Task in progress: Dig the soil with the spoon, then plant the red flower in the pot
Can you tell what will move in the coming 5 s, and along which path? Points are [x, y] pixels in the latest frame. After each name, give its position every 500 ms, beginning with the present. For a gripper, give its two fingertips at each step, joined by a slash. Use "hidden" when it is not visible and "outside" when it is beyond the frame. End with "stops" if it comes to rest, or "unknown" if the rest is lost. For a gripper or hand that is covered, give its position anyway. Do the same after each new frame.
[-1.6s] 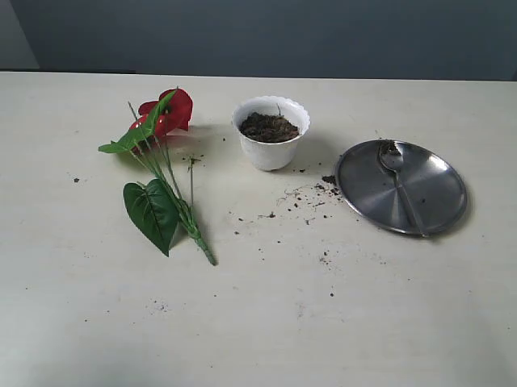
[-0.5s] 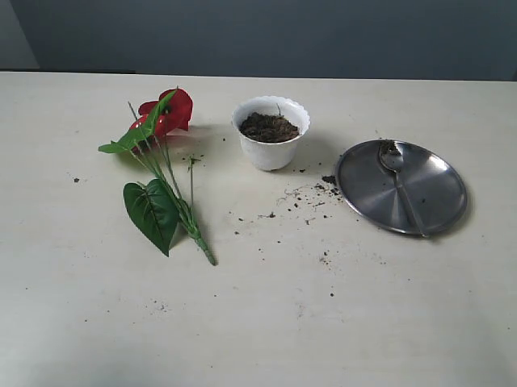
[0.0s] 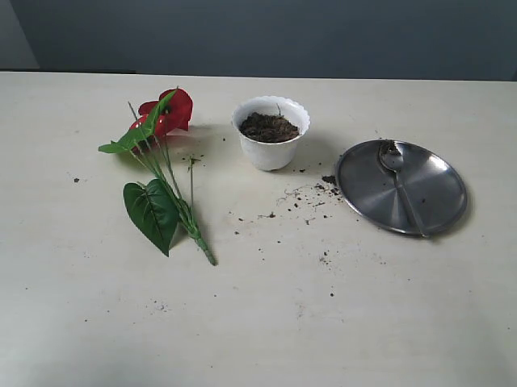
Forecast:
black robot gripper: outside outside outside outside outside outside outside outside [409, 155]/[424, 152] [401, 167]/[416, 164] [400, 178]/[414, 176]

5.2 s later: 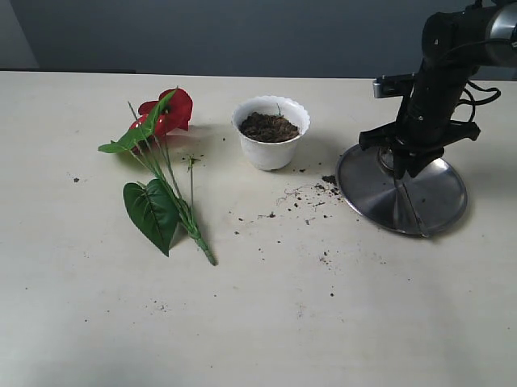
metal spoon: [402, 185] [402, 185] [402, 185] [402, 185] [407, 187] [410, 162] [412, 131] [422, 125] [427, 104] [424, 69] [419, 42]
black robot gripper: [398, 179]/[413, 177] [396, 183]/[410, 181] [394, 186]/[408, 183] [393, 188]/[406, 186] [402, 189]/[409, 188] [405, 164]/[411, 162] [405, 132]/[412, 130] [414, 127]/[421, 124] [417, 105]/[423, 101] [411, 69]/[414, 64] [399, 45]/[401, 39]

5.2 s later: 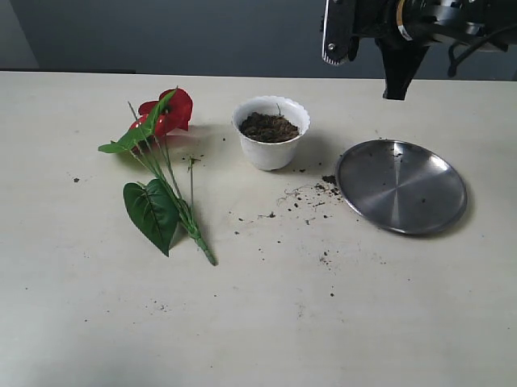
metal spoon: [417, 34] [415, 26] [403, 29] [387, 36] [371, 42] [365, 39] [360, 32] [326, 37] [304, 46] [291, 56] [280, 62]
black robot gripper: [393, 38]/[395, 32] [391, 33]/[392, 28] [381, 39]/[381, 34] [370, 48]/[368, 43] [358, 56]/[354, 52] [354, 54]/[350, 50] [352, 48]/[347, 45] [320, 56]/[315, 54] [300, 65]/[295, 63] [288, 75]/[283, 73] [278, 80]/[273, 79]

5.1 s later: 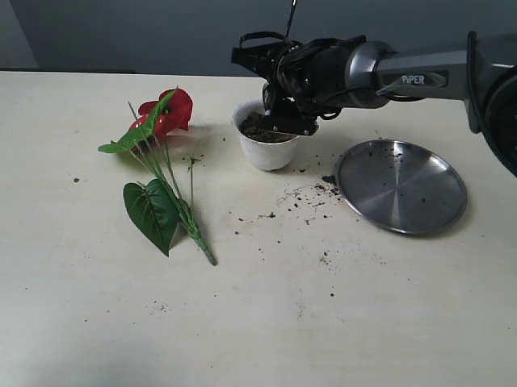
metal spoon: [279, 63] [276, 69] [287, 71] [285, 69] [284, 69] [276, 67] [273, 70] [274, 74] [271, 74] [269, 72] [270, 68]
black robot gripper: [277, 81]/[272, 79] [275, 86]/[270, 84] [287, 89]/[282, 88] [286, 86]/[281, 86] [284, 86]/[280, 85] [277, 85]/[272, 85] [274, 89]/[270, 88] [276, 93]/[271, 93] [273, 94]/[268, 94] [272, 93]/[267, 93] [272, 89]/[267, 89]

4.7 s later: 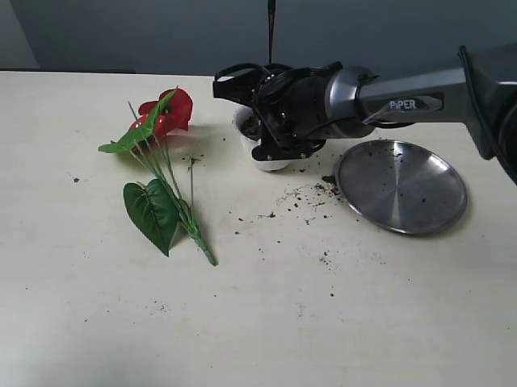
metal spoon: [270, 71] [269, 66] [271, 67] [274, 70] [277, 71] [280, 69] [280, 64] [278, 73] [275, 81] [270, 76] [272, 68]
black robot gripper: [272, 92]/[267, 92] [271, 86]/[266, 86] [272, 86]/[267, 86] [275, 90]/[270, 90] [279, 91]/[274, 91] [281, 88]/[277, 88] [281, 84]/[277, 83] [279, 93]/[275, 92] [277, 100]/[272, 100] [273, 96]/[268, 96] [274, 88]/[269, 88]

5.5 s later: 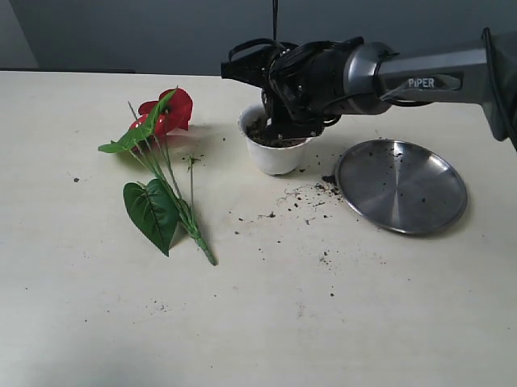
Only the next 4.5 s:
metal spoon: [274, 60] [275, 69] [279, 80] [276, 71] [273, 61] [274, 65] [275, 74] [275, 81] [269, 79] [272, 68]
black robot gripper: [275, 80]/[271, 80] [278, 89]/[273, 89] [283, 99]/[278, 99] [279, 91]/[274, 91] [275, 82]/[271, 82] [276, 85]/[271, 85] [278, 93]/[273, 93] [278, 101]/[273, 101] [273, 99]/[268, 99] [275, 88]/[271, 88]

